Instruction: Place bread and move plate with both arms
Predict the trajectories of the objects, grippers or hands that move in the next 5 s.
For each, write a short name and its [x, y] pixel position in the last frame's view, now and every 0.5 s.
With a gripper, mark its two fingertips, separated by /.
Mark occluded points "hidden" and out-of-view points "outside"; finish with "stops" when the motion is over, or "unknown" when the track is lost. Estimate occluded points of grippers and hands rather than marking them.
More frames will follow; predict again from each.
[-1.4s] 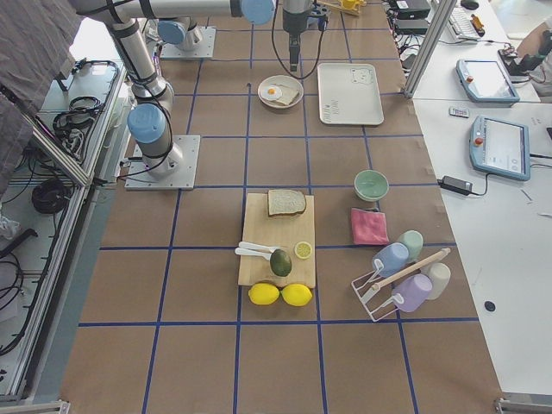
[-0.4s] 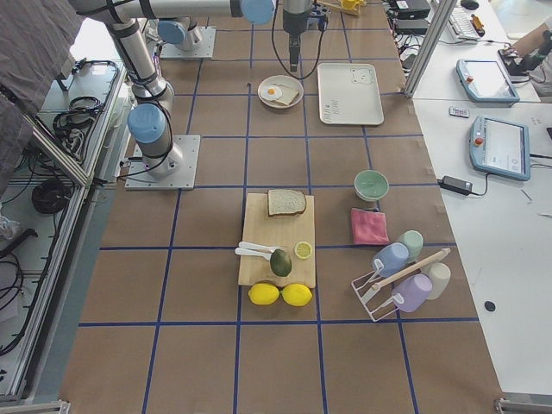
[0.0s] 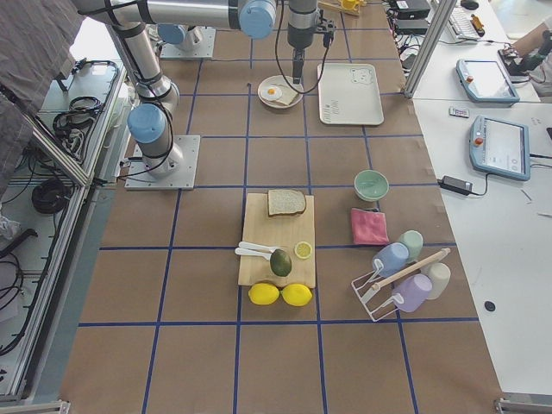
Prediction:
bread slice: [286, 202] [286, 202] [286, 202] [286, 202] [286, 202] [286, 202] [286, 201] [287, 200] [287, 199] [288, 195] [290, 191]
robot's right gripper: [298, 65]/[297, 83] [300, 100]/[295, 121] [296, 151]/[292, 174] [292, 186]/[290, 209] [290, 196]/[289, 218] [287, 197]/[286, 218] [285, 203]/[284, 216] [284, 207]/[284, 213] [284, 209]/[284, 210] [285, 208]/[285, 208] [287, 195]/[287, 195]

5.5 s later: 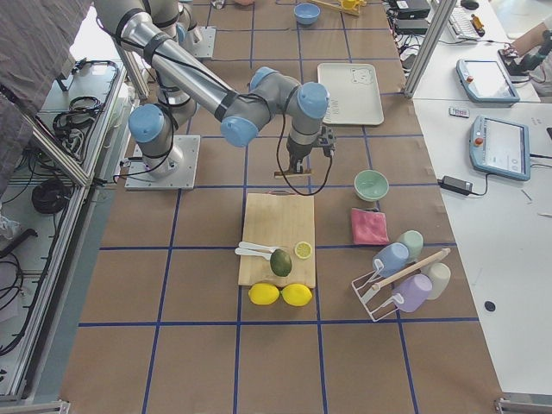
bread slice: [293, 172] [293, 139] [293, 106] [291, 78] [284, 83] [281, 86] stops
robot's right gripper: [292, 171]/[292, 171] [301, 133]/[301, 133] [297, 87]/[297, 87] [290, 73]/[290, 73] [280, 78]/[280, 78] [277, 80]/[277, 80] [276, 81]/[276, 82] [285, 79]/[285, 89] [299, 63]/[300, 79] [301, 50]/[300, 66] [301, 49]/[301, 65]

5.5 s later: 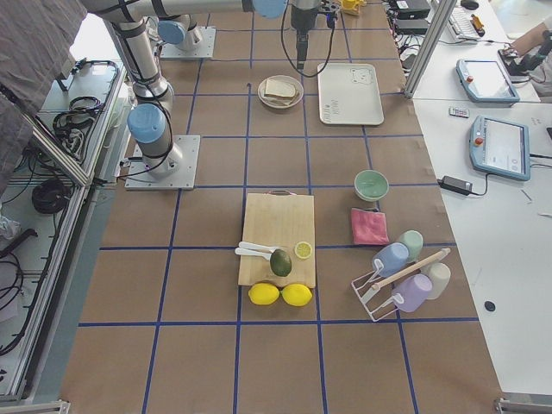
robot's left gripper: outside outside outside outside outside outside outside outside outside [285, 15]/[291, 24] [278, 49]/[283, 58]

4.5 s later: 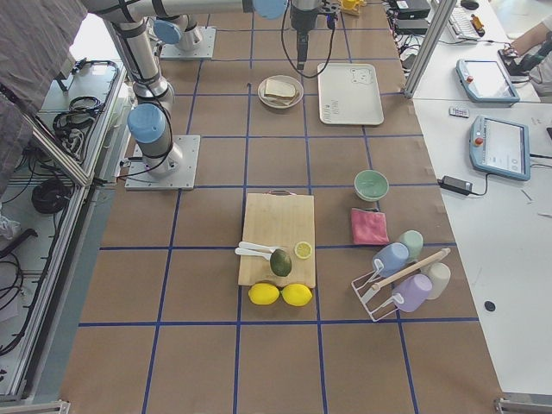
bread slice: [280, 89] [280, 89] [280, 89] [280, 89] [280, 89] [283, 87] [288, 85] [292, 83] [312, 80] [333, 78] [338, 80]
round cream plate with food: [280, 91] [280, 91] [280, 91] [280, 91] [280, 91] [284, 91] [288, 89] [293, 88] [312, 85] [333, 82] [338, 86]
robot's left gripper: [286, 11]/[292, 21] [279, 47]/[284, 55] [277, 69]/[281, 76] [280, 70]/[282, 78] [281, 69]/[283, 78] [279, 76]/[280, 80] [281, 77]/[281, 78] [287, 73]/[287, 74] [303, 66]/[303, 67] [325, 70]/[325, 70] [336, 79]/[336, 80]

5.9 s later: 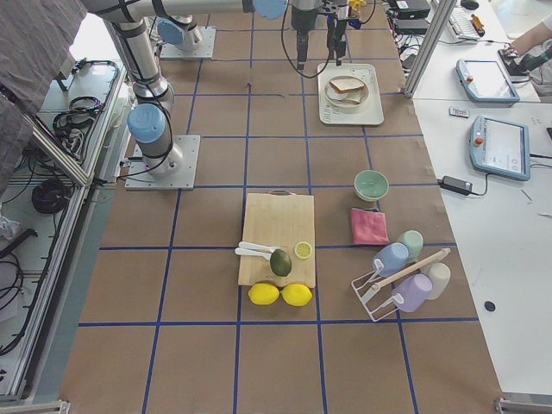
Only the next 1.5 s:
robot's left gripper: [331, 61]/[337, 66] [311, 21]/[317, 29] outside outside

